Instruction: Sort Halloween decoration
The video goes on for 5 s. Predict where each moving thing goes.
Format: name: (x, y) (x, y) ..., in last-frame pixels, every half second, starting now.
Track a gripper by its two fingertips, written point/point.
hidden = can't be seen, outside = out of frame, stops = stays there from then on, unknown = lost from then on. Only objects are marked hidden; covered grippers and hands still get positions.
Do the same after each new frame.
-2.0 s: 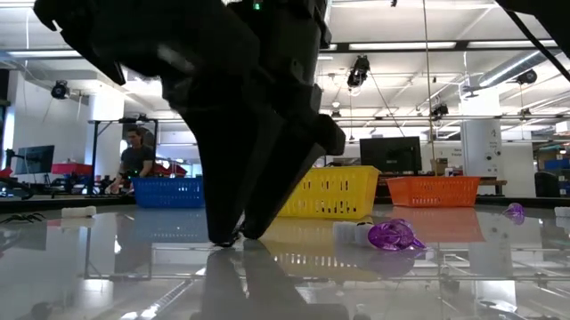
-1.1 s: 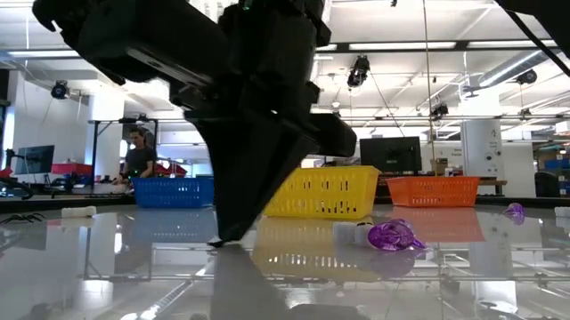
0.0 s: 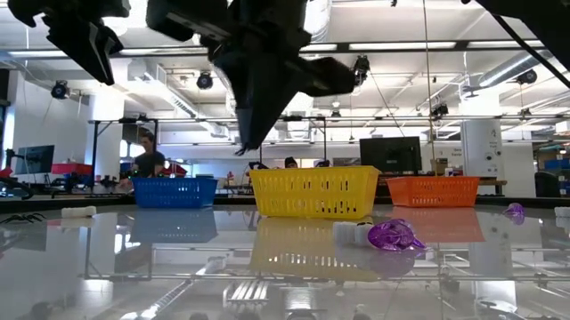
black toy spider: (244, 150) (295, 131) (301, 140) hidden hidden hidden hidden hidden hidden hidden hidden
white plastic fangs: (78, 212) (78, 212) (78, 212) (78, 212) (78, 212) (78, 212) (78, 212) (78, 212) (78, 212) (79, 212) (96, 194)
robot's left gripper: (110, 84)/(105, 82) (110, 84)/(105, 82) (110, 85)/(105, 83) (108, 87)/(103, 84) (111, 94)/(106, 89) (104, 125)/(100, 121) (90, 156)/(86, 151) (84, 183)/(81, 180) (72, 201)/(69, 199) (68, 221)/(63, 220) (66, 222)/(66, 221)
robot's right gripper: (255, 144)/(255, 144) (299, 127)/(299, 128) (303, 138)/(303, 138) (308, 151)/(310, 152) (305, 141)/(312, 143) (304, 71)/(310, 78) (313, 40)/(320, 46) stops

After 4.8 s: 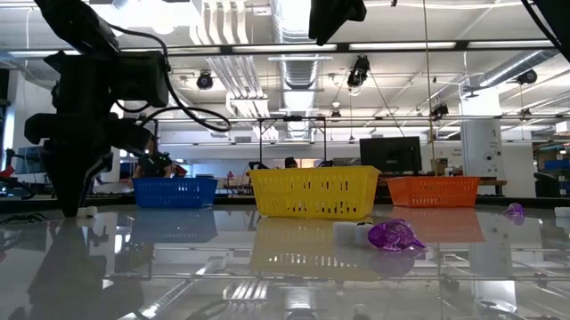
white plastic fangs: (80, 212) (119, 167) (159, 123) (178, 108) (197, 94) (209, 81) (211, 70) (208, 60) hidden hidden hidden
robot's left gripper: (66, 223)/(63, 223) (84, 198)/(84, 198) (151, 130)/(151, 130) (197, 93)/(197, 93) (201, 93)/(201, 92) (203, 85)/(203, 85) (207, 72)/(207, 72) (200, 53)/(200, 53) (205, 45)/(205, 45) (205, 52)/(205, 52) (197, 59)/(197, 59)
robot's right gripper: (314, 40)/(320, 46) (320, 40)/(325, 47) (318, 25)/(323, 36) (261, 36)/(271, 49) (227, 67)/(240, 79) (212, 66)/(226, 77) (209, 64)/(223, 74) (210, 66)/(224, 75) (209, 70)/(220, 77) (214, 71)/(215, 72) (211, 58)/(216, 62)

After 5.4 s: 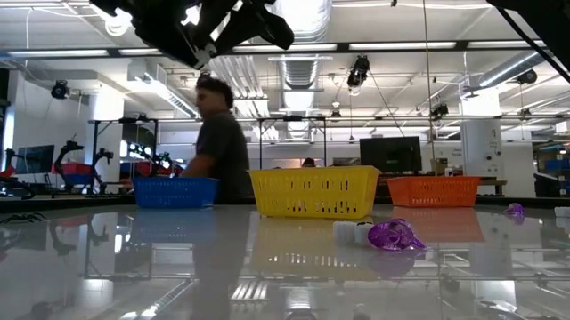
robot's left gripper: (196, 63)/(196, 63) (197, 64)/(197, 64) (197, 63)/(197, 63) (198, 62)/(198, 62) (196, 68)/(196, 68) (197, 56)/(197, 56) (194, 63)/(194, 63) (196, 68)/(196, 68) (193, 64)/(193, 64) (194, 63)/(194, 63) (193, 50)/(193, 50)
robot's right gripper: (199, 47)/(211, 57) (199, 46)/(210, 56) (203, 54)/(207, 56) (204, 55)/(204, 55) (198, 51)/(210, 61) (200, 55)/(212, 64) (203, 57)/(210, 62) (208, 59)/(208, 59) (200, 53)/(211, 63) (197, 52)/(212, 64) (203, 59)/(215, 67)

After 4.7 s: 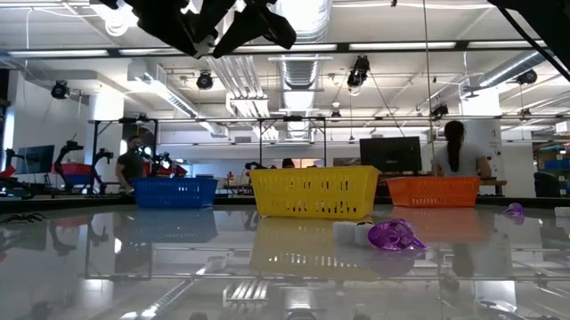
white plastic fangs: (204, 47) (202, 49) (205, 53) (216, 62) (232, 68) (301, 59) (316, 65) (326, 84) (342, 109) (369, 131) (401, 143)
robot's left gripper: (196, 52)/(196, 52) (193, 50)/(193, 50) (197, 58)/(197, 58) (205, 51)/(196, 44) (185, 68)/(173, 62) (175, 74)/(164, 68) (175, 74)/(164, 69) (176, 74)/(166, 70) (177, 77)/(170, 73) (179, 80)/(173, 78) (181, 79)/(177, 77)
robot's right gripper: (200, 55)/(214, 66) (206, 61)/(211, 65) (206, 61)/(207, 61) (211, 67)/(212, 68) (240, 69)/(241, 69) (305, 61)/(306, 62) (317, 66)/(318, 66) (329, 87)/(330, 87) (343, 105)/(344, 105) (374, 130)/(374, 131) (409, 145)/(409, 145)

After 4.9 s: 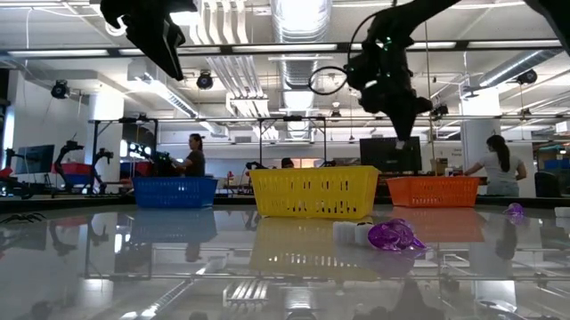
robot's left gripper: (180, 79)/(176, 77) (184, 78)/(181, 76) (183, 79)/(180, 76) (179, 81)/(177, 78) (165, 86)/(162, 83) (129, 87)/(124, 83) (121, 72)/(115, 66) (119, 67)/(113, 61) stops
robot's right gripper: (405, 141)/(405, 141) (426, 164)/(426, 164) (423, 170)/(428, 170) (422, 162)/(431, 165) (424, 146)/(432, 150) (427, 133)/(436, 137) (442, 125)/(452, 128) (415, 103)/(430, 112) (413, 123)/(431, 136) (400, 152)/(421, 169) (376, 193)/(403, 209)

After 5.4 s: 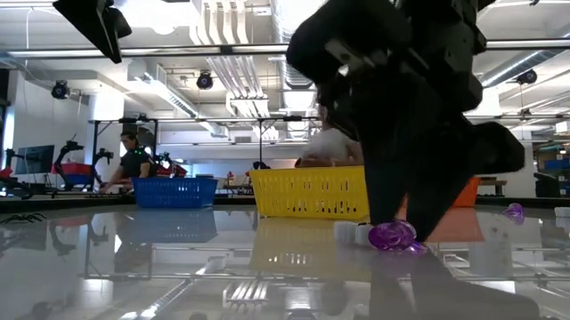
purple plastic ring: (403, 234) (413, 236) (433, 231) (399, 189) (315, 140) (263, 123) (249, 120) (232, 122) (210, 139) (199, 149) hidden
purple plastic ring: (391, 236) (403, 238) (397, 237) stops
robot's left gripper: (117, 62)/(110, 56) (117, 62)/(110, 56) (117, 62)/(110, 56) (116, 60)/(109, 54) (115, 58)/(107, 52) (120, 56)/(112, 50) (128, 57)/(123, 51) (143, 52)/(141, 46) (146, 52)/(146, 47) (146, 52)/(146, 46) (149, 55)/(150, 49)
robot's right gripper: (386, 224)/(415, 238) (403, 242)/(424, 250) (420, 249)/(421, 249) (401, 195)/(401, 195) (296, 145)/(296, 145) (252, 126)/(252, 126) (239, 125)/(240, 125) (227, 117)/(227, 117) (200, 137)/(201, 137) (196, 152)/(196, 152) (201, 152)/(201, 152)

